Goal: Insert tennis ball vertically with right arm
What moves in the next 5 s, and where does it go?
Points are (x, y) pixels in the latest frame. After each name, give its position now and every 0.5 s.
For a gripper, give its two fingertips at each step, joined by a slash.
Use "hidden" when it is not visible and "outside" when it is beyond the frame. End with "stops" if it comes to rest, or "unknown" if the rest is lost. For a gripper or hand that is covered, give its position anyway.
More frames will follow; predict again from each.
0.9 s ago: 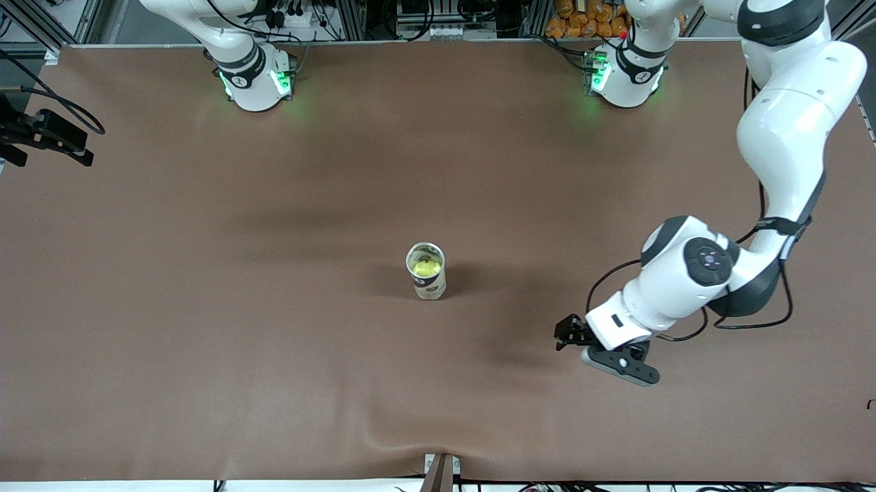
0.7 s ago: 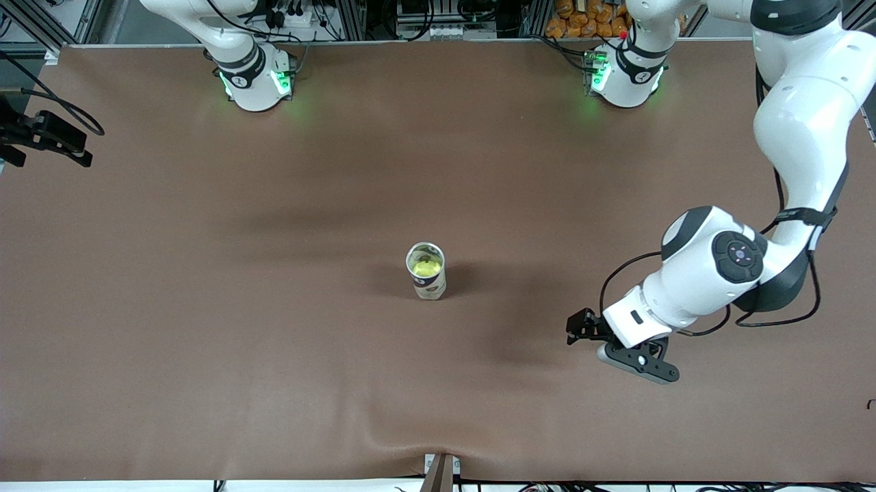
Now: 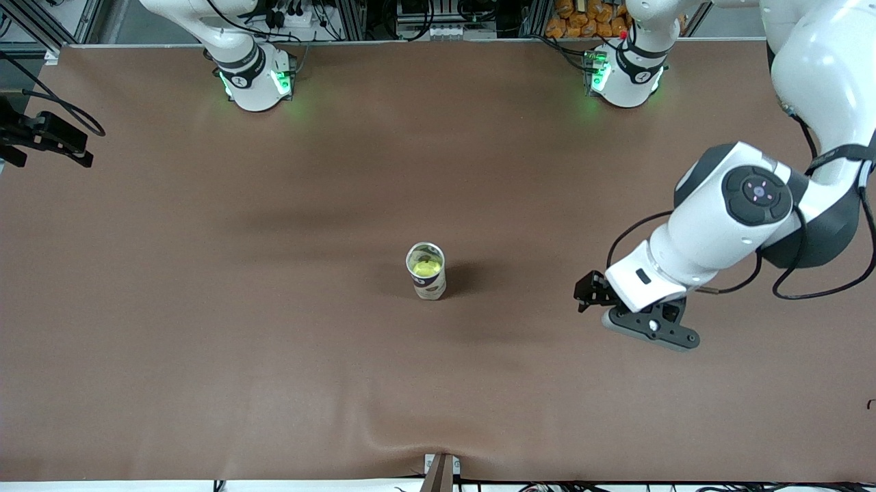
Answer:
robot's left gripper: (583, 310)/(631, 326) (587, 276)/(639, 289) (610, 259)/(664, 271) (616, 246)/(672, 257) (642, 225)/(700, 234) (685, 210)/(747, 212) (718, 193)/(778, 196) (734, 158)/(790, 159) (753, 139)/(809, 139) (725, 137)/(786, 139) (727, 139)/(788, 141)

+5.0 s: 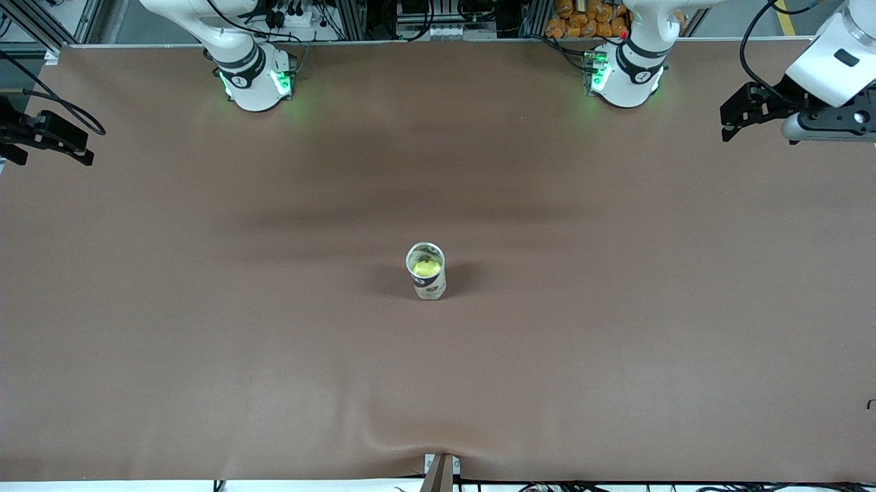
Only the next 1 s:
robot's left gripper: (726, 139)/(788, 141) (735, 158)/(797, 161) (728, 158)/(789, 159)

